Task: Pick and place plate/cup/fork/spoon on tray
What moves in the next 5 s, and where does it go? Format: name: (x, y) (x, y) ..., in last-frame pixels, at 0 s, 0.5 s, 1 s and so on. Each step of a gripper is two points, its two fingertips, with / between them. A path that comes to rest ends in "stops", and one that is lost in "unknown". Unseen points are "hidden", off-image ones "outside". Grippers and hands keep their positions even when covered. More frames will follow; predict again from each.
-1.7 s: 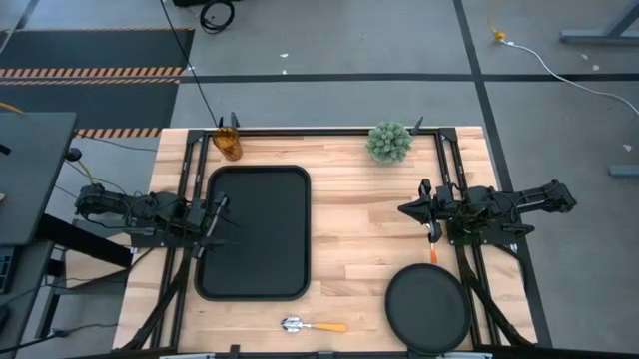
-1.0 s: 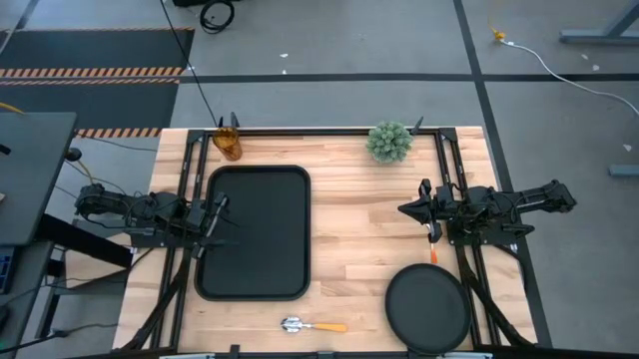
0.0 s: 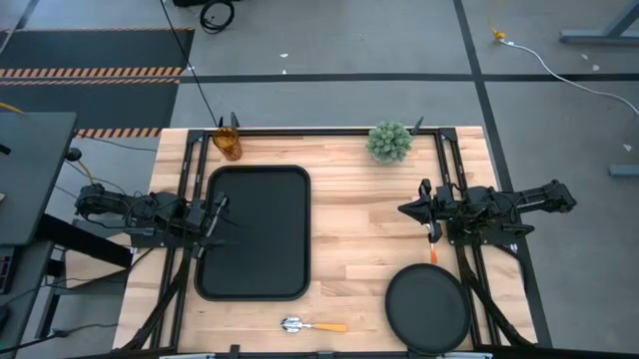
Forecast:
black rectangular tray: (255, 232) (255, 232) (255, 232) (255, 232) (255, 232) (255, 232) (255, 232) (255, 232) (255, 232) (261, 234) (277, 239)
robot's left gripper: (244, 227)/(237, 244) (244, 227)/(237, 244) (242, 225)/(236, 242) (241, 224)/(234, 241) (250, 219)/(244, 237) (274, 197)/(278, 210) (295, 187)/(304, 198) (290, 177)/(301, 185) (289, 175)/(291, 177) (306, 179)/(306, 179) (349, 225)/(349, 225)

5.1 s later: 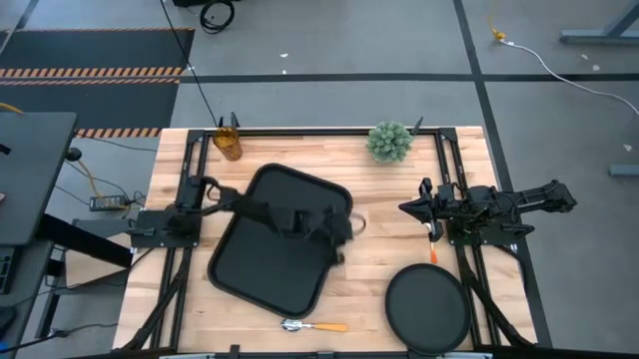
black rectangular tray: (281, 240) (281, 240) (285, 240) (293, 246) (295, 265) (296, 268) (296, 268) (313, 265) (331, 261) (338, 258) (338, 256)
spoon with orange handle: (313, 325) (313, 325) (313, 325) (310, 329) (301, 337) (300, 339) (300, 339) (301, 344) (302, 348) stops
robot's left gripper: (354, 242)/(354, 242) (333, 232)/(333, 232) (337, 206)/(337, 206) (360, 253)/(360, 253) (353, 252)/(353, 252) (284, 230)/(285, 230) (235, 257)/(235, 257) (280, 245)/(280, 245) (322, 234)/(322, 234) (296, 250)/(296, 250) (266, 252)/(266, 252)

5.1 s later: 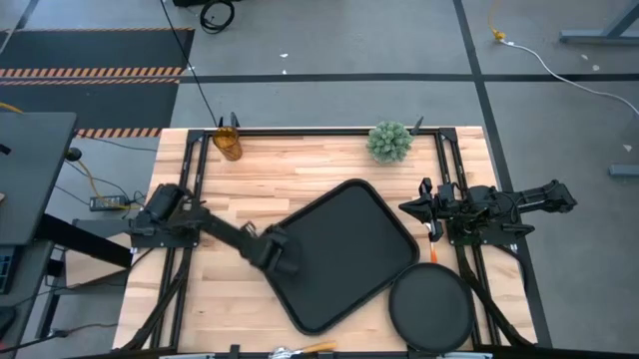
black rectangular tray: (338, 255) (329, 225) (329, 213) (329, 214) (329, 218) (330, 225) stops
robot's left gripper: (264, 242)/(264, 242) (273, 188)/(273, 188) (285, 180)/(285, 180) (333, 211)/(333, 211) (329, 226)/(329, 226) (325, 236)/(326, 236) (338, 234)/(338, 235) (353, 241)/(353, 242) (354, 228)/(354, 229) (354, 220)/(354, 221) (356, 210)/(356, 210)

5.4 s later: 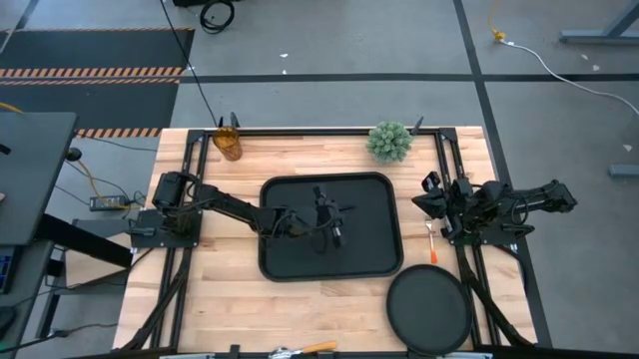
robot's left gripper: (356, 205)/(356, 205) (360, 211)/(361, 212) (359, 214)/(359, 214) (359, 212)/(359, 213) (358, 211)/(362, 222) (354, 203)/(359, 216) (354, 208)/(359, 219) stops
robot's right gripper: (413, 200)/(413, 200) (402, 184)/(402, 184) (378, 198)/(378, 198) (372, 225)/(372, 225) (382, 261)/(383, 258) (404, 286)/(408, 278) (432, 330)/(439, 324) (441, 340)/(447, 333) (443, 343)/(450, 333) (444, 349)/(455, 332) outside/(444, 348)

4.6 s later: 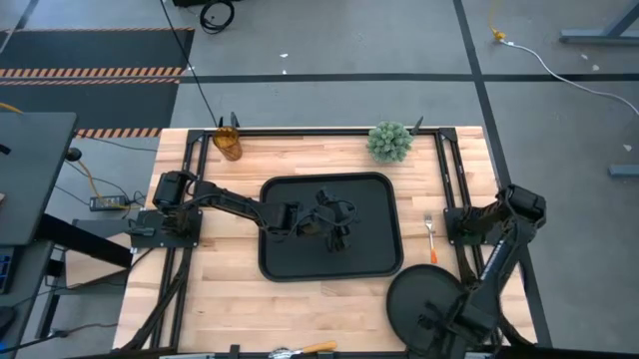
robot's left gripper: (353, 208)/(358, 219) (353, 209)/(358, 221) (359, 207)/(364, 219) (364, 201)/(369, 212) (367, 189)/(373, 200) (372, 199)/(375, 211) (366, 201)/(369, 213) (351, 223)/(355, 237) (338, 226)/(341, 239) (334, 233)/(336, 246) (333, 226)/(337, 239)
robot's right gripper: (447, 353)/(458, 336) outside/(440, 349) outside/(432, 349) (410, 347)/(420, 337) (399, 344)/(405, 336) (384, 352)/(388, 345) outside/(414, 355) (418, 357)/(427, 347) (401, 353)/(411, 344) (403, 349)/(413, 340) (405, 342)/(414, 333)

